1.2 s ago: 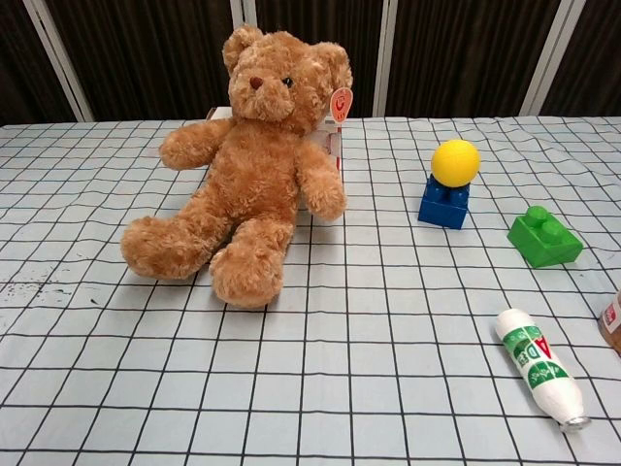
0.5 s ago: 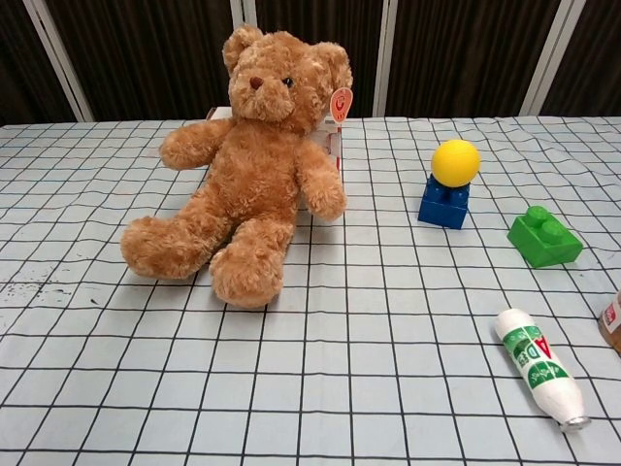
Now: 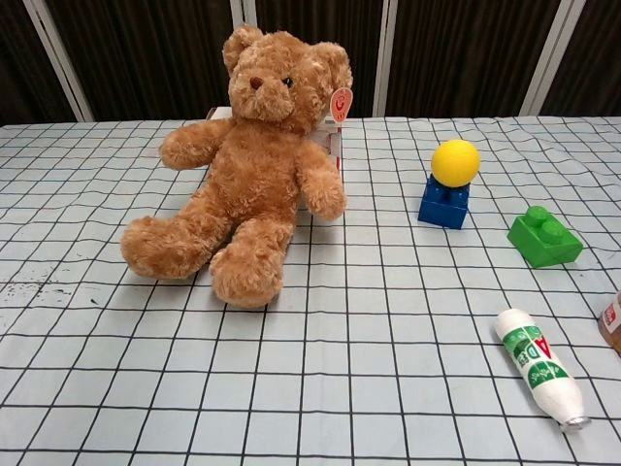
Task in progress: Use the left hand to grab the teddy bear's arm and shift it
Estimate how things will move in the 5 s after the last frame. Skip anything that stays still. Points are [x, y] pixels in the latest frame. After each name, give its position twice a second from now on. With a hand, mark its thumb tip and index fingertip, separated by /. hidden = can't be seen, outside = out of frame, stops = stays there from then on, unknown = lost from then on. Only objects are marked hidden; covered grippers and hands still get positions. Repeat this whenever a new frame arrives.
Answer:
brown teddy bear: [250, 170] [250, 170] [250, 170] [250, 170] [250, 170] [250, 170] [250, 170] [253, 171] [249, 170] [239, 170] [236, 172]
black robot hand with orange thumb: outside [10, 115]/[42, 62] [98, 92]/[100, 75] [136, 123]/[132, 107] [173, 147]/[164, 129] [191, 153]/[177, 132] [205, 155]/[184, 133] [204, 154]/[186, 134] [194, 148]/[180, 132] [189, 162]/[175, 146] [188, 170]/[175, 153]

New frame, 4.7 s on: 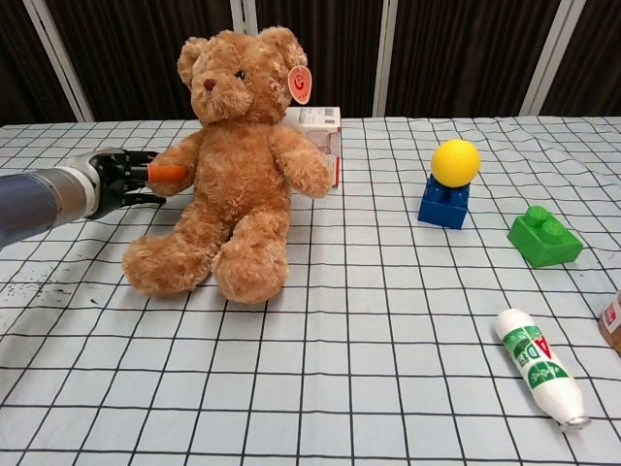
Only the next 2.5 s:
brown teddy bear: [233, 171] [239, 173] [245, 171] [237, 171] [232, 171] [232, 171]
black robot hand with orange thumb: [185, 173]/[173, 156] [190, 168]/[177, 150] [193, 155]/[179, 139] [186, 155]/[168, 135] [182, 155]/[162, 132] outside

